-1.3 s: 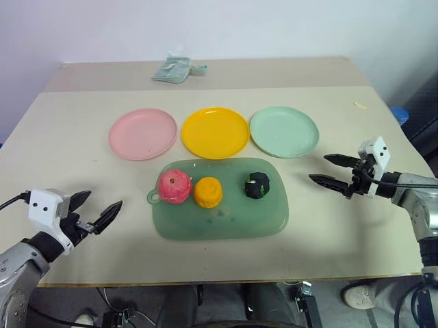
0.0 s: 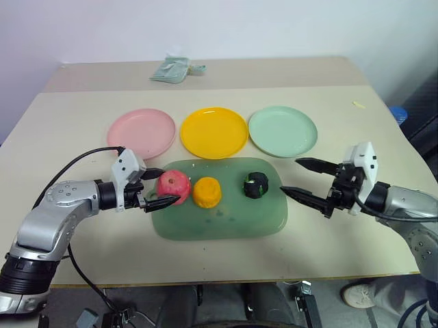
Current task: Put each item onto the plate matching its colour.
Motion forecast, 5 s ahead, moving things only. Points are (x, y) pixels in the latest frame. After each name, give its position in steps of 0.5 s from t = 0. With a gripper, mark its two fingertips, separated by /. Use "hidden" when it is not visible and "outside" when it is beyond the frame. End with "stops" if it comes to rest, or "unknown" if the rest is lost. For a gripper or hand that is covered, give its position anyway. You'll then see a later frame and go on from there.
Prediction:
pink-red apple: (174, 186) (156, 164) (132, 136) (119, 127) stops
yellow round cake: (207, 192) (207, 192) (207, 192) (207, 192) (207, 192) (207, 192) (207, 192) (206, 191) (207, 182) (213, 151) (215, 139)
left gripper: (166, 172)/(181, 197) (147, 152)/(165, 172) (122, 130)/(145, 143) (106, 122)/(134, 133) (107, 122)/(132, 126) (108, 122)/(130, 119) (113, 133)/(134, 131) (133, 165)/(152, 180) (146, 186)/(165, 211) (152, 187)/(172, 211) (175, 190)/(192, 217)
right gripper: (295, 160)/(279, 187) (271, 161)/(257, 191) (249, 160)/(234, 190) (223, 162)/(211, 194) (221, 160)/(207, 191) (218, 158)/(204, 188) (216, 161)/(202, 190) (214, 170)/(202, 198) (212, 166)/(201, 190) (218, 124)/(202, 144) (240, 143)/(229, 169)

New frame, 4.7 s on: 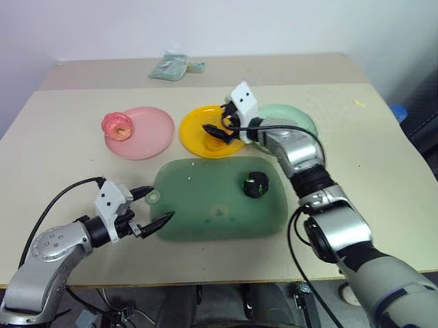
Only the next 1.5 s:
dark green round item: (257, 185) (251, 184) (261, 141) (289, 135)
left gripper: (155, 188)/(174, 211) (188, 191)/(204, 221) (180, 189)/(197, 217) (130, 174)/(155, 192)
right gripper: (220, 107)/(202, 126) (253, 167)/(247, 197) (261, 131)/(248, 145) (302, 117)/(278, 135)

